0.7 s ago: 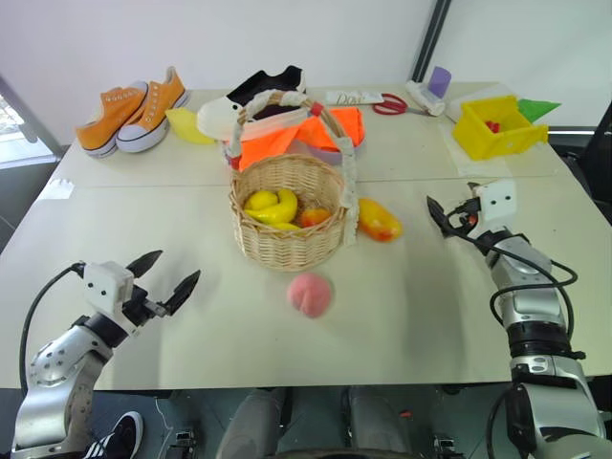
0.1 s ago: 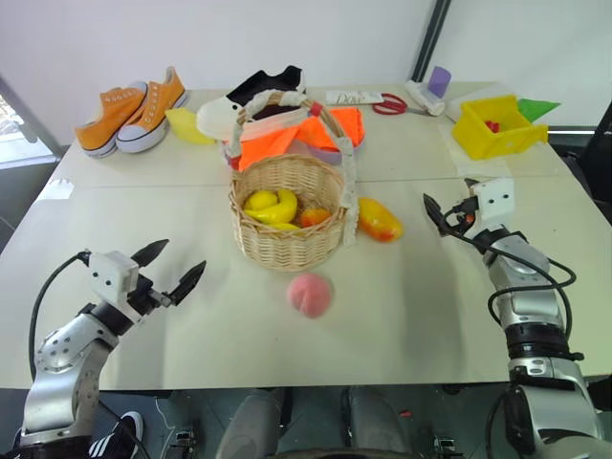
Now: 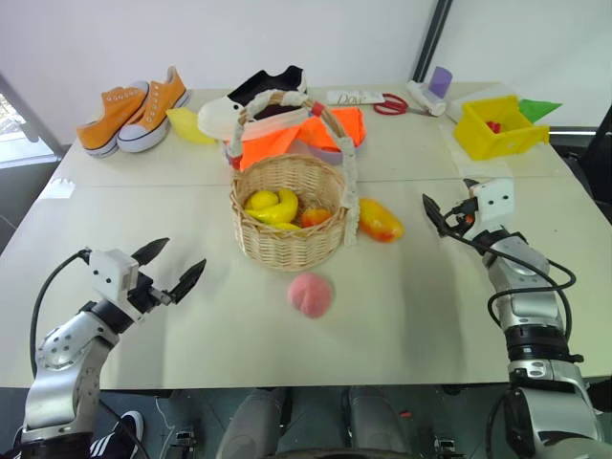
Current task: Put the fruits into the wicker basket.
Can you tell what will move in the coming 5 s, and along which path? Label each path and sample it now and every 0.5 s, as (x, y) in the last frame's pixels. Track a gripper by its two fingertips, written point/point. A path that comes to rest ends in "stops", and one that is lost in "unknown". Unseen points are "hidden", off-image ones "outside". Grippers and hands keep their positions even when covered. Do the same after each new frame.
yellow-red mango: (379, 220) (377, 220) (375, 219) (377, 219) (380, 218) (378, 213) (377, 211) (404, 249) (315, 186) (301, 177) (309, 185)
left gripper: (170, 238)/(207, 258) (179, 242)/(212, 267) (188, 245)/(218, 275) (199, 253)/(225, 289) (208, 262)/(232, 301) (210, 261)/(234, 300) (210, 257)/(235, 296) (195, 253)/(223, 287) (195, 238)/(224, 271) (198, 242)/(226, 275) (203, 256)/(228, 293)
right gripper: (423, 193)/(464, 179) (415, 221)/(452, 201) (406, 248)/(440, 224) (390, 252)/(419, 224) (370, 235)/(397, 203) (364, 234)/(391, 202) (358, 223)/(385, 199) (393, 264)/(419, 238) (305, 204)/(332, 176) (311, 226)/(329, 187) (330, 286)/(336, 235)

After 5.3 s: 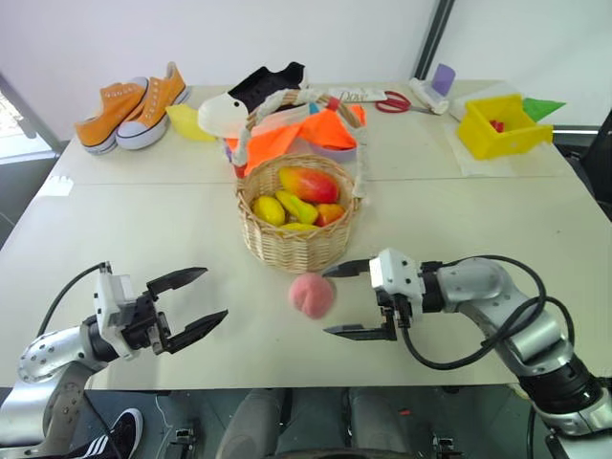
yellow-red mango: (310, 185) (307, 185) (306, 184) (305, 184) (305, 184) (305, 183) (306, 183) (339, 181) (421, 179) (465, 179) (469, 181)
pink peach: (310, 295) (310, 295) (309, 252) (308, 209) (281, 195) (273, 203) (274, 203) (308, 200) (390, 195) (434, 193) (437, 193)
wicker basket: (297, 203) (295, 202) (294, 201) (294, 201) (294, 201) (294, 201) (294, 200) (330, 197) (417, 194) (463, 194) (466, 195)
left gripper: (208, 269)/(229, 310) (210, 273)/(231, 314) (200, 250)/(226, 287) (190, 227)/(220, 260) (192, 229)/(223, 260) (195, 229)/(225, 260) (199, 224)/(228, 255) (203, 222)/(232, 254) (210, 220)/(238, 252) (215, 220)/(242, 253) (221, 224)/(247, 256)
right gripper: (323, 330)/(321, 274) (294, 320)/(292, 268) (292, 274)/(298, 224) (290, 227)/(305, 180) (270, 197)/(292, 152) (288, 177)/(316, 142) (316, 150)/(351, 129) (379, 135)/(404, 126) (483, 136)/(506, 129) (530, 143)/(566, 137) (514, 154)/(583, 151)

